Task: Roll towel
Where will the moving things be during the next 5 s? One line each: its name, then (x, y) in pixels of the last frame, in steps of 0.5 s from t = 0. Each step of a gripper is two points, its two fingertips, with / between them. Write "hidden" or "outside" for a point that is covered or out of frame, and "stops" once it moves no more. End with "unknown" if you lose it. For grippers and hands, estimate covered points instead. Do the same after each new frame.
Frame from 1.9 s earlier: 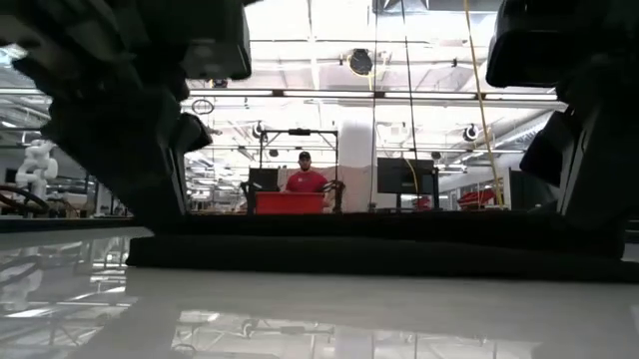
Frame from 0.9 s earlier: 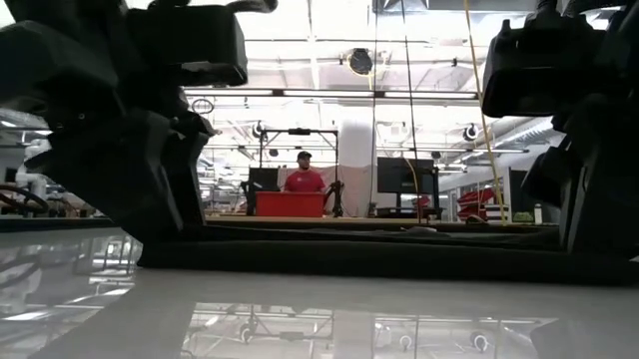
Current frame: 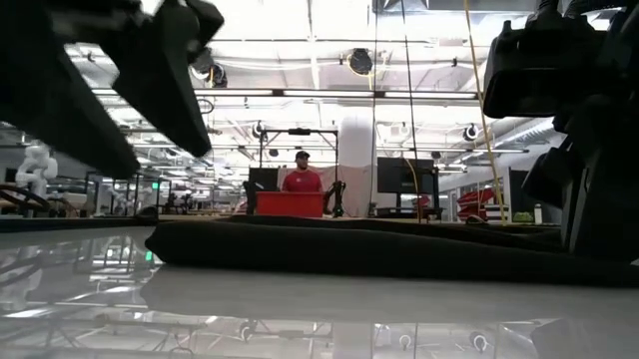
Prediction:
dark towel: (389, 251) (391, 253) (394, 257) (407, 252) (419, 247) (403, 256) (396, 250) (385, 218) (393, 216) (404, 217) (399, 236)
left gripper: (130, 177)/(204, 155) (156, 261)/(223, 228) (174, 270)/(204, 258) (179, 270)/(204, 260) (184, 269)/(204, 261) (184, 268)/(203, 260) (188, 243)/(207, 235) (212, 147)/(227, 137) (200, 159)/(216, 148) (174, 195)/(193, 185) (134, 231)/(154, 222)
right gripper: (591, 266)/(566, 253) (591, 266)/(566, 253) (591, 266)/(566, 253) outside outside (637, 271)/(559, 241) (637, 278)/(571, 253) (637, 271)/(589, 249) (637, 237)/(633, 219) (637, 190)/(635, 179) (637, 221)/(631, 207)

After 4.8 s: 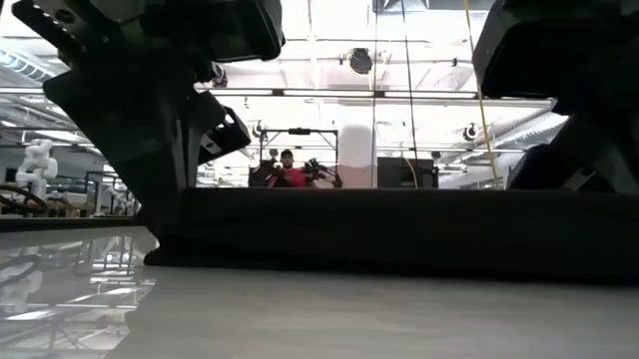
dark towel: (404, 233) (391, 239) (382, 240) (391, 231) (391, 231) (401, 235) (424, 244) (438, 245) (450, 246) (452, 247) (453, 251)
left gripper: (168, 228)/(187, 218) (85, 234)/(105, 228) (31, 231)/(54, 227) (103, 158)/(128, 160) (150, 78)/(171, 83) (194, 104)/(211, 102) (268, 242)/(289, 231) (276, 261)/(296, 251) (284, 275)/(302, 266) (285, 273)/(302, 264) (292, 272)/(308, 263)
right gripper: (637, 221)/(629, 207) (637, 220)/(635, 206) (637, 223)/(637, 208) (637, 234)/(637, 219) (637, 234)/(637, 219) (637, 234)/(637, 219) (637, 234)/(637, 219) (637, 232)/(637, 217) (637, 229)/(637, 214) outside outside

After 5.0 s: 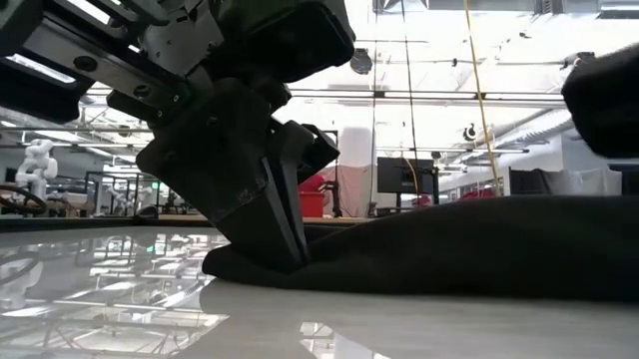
dark towel: (453, 251) (450, 256) (439, 263) (439, 267) (435, 267) (418, 243) (411, 232) (407, 226) (404, 220) (400, 213) (404, 225)
left gripper: (292, 272)/(308, 263) (288, 271)/(304, 262) (279, 272)/(310, 263) (221, 287)/(291, 262) (234, 285)/(269, 268) (208, 259)/(232, 250) (198, 241)/(224, 232) (197, 226)/(224, 215) (195, 214)/(223, 201) (191, 210)/(219, 198) (204, 224)/(215, 210)

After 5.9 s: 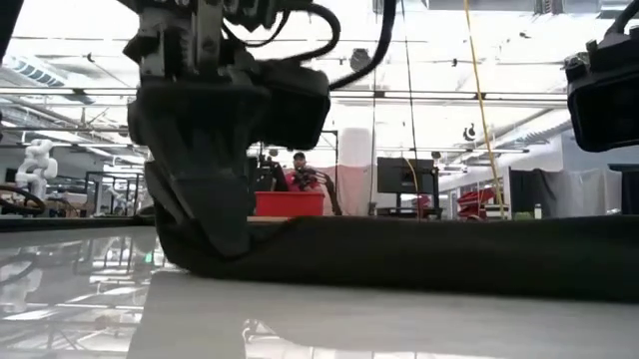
dark towel: (414, 255) (414, 258) (418, 253) (422, 254) (417, 259) (404, 262) (385, 256) (379, 246) stops
left gripper: (235, 256)/(207, 239) (220, 265)/(189, 246) (220, 265)/(186, 245) (234, 265)/(202, 246) (235, 265)/(203, 246) (222, 261)/(191, 245) (173, 218)/(164, 209) (163, 143)/(182, 142) (177, 164)/(225, 165) (129, 236)/(215, 214) (122, 253)/(197, 230)
right gripper: outside outside outside outside (637, 278)/(637, 248) (637, 286)/(635, 265) (637, 287)/(633, 271) (637, 284)/(637, 271) (637, 284)/(637, 271) (637, 283)/(631, 270) (637, 264)/(626, 251)

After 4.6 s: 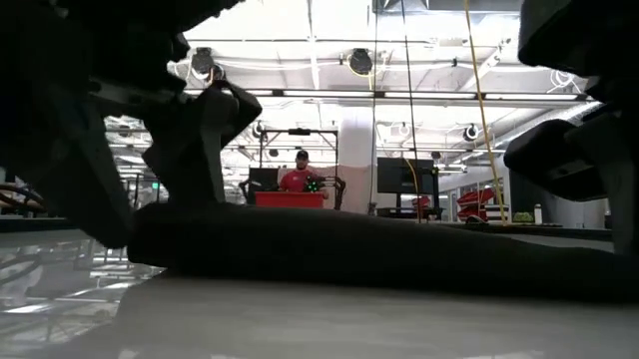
dark towel: (379, 253) (381, 249) (383, 245) (384, 240) (389, 236) (390, 232) (391, 228) (397, 240) (405, 243) (414, 244) (429, 234)
left gripper: (120, 247)/(212, 220) (123, 254)/(194, 233) (126, 261)/(176, 245) (130, 267)/(158, 257) (163, 265)/(184, 255) (179, 213)/(193, 222) (190, 148)/(197, 182) (150, 77)/(209, 120) (141, 191)/(224, 184) (182, 284)/(230, 261) (234, 271)/(252, 260)
right gripper: (637, 283)/(629, 269) (637, 259)/(625, 246) (637, 234)/(621, 223) (637, 209)/(617, 199) (585, 204)/(569, 194) (574, 203)/(560, 194) (574, 202)/(561, 194) (555, 204)/(542, 196) (539, 207)/(526, 199) (539, 206)/(526, 199) (609, 184)/(581, 177)

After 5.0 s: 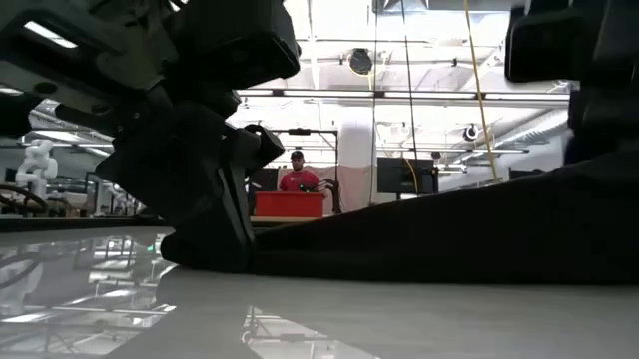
dark towel: (429, 234) (424, 237) (419, 240) (414, 242) (406, 226) (397, 209) (394, 213) (399, 245) (403, 242) (406, 238) (409, 235)
left gripper: (234, 271)/(252, 260) (238, 267)/(254, 257) (243, 263)/(257, 254) (248, 259)/(260, 251) (232, 218)/(250, 212) (216, 177)/(241, 173) (212, 135)/(238, 156) (225, 92)/(243, 174) (210, 158)/(238, 202) (195, 224)/(233, 231) (184, 276)/(230, 253)
right gripper: (609, 184)/(581, 177) (619, 199)/(567, 190) (629, 214)/(553, 203) (637, 229)/(539, 216) (637, 208)/(568, 196) (637, 187)/(597, 177) (637, 179)/(621, 171) (637, 189)/(637, 187) (637, 187)/(627, 182) (635, 184)/(615, 177) (634, 182)/(605, 174)

